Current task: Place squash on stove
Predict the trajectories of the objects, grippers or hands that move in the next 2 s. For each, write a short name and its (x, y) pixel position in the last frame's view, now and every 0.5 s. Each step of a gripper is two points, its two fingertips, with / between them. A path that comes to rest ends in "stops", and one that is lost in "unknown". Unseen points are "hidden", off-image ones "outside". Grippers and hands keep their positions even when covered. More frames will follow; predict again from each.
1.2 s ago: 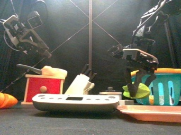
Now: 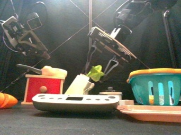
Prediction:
green ridged toy squash: (96, 74) (87, 83) (84, 86) (83, 86) (82, 86)
robot's right gripper: (88, 65)/(104, 74) (79, 74)/(96, 84) (77, 77)/(97, 87) (74, 73)/(95, 84) (71, 70)/(94, 83)

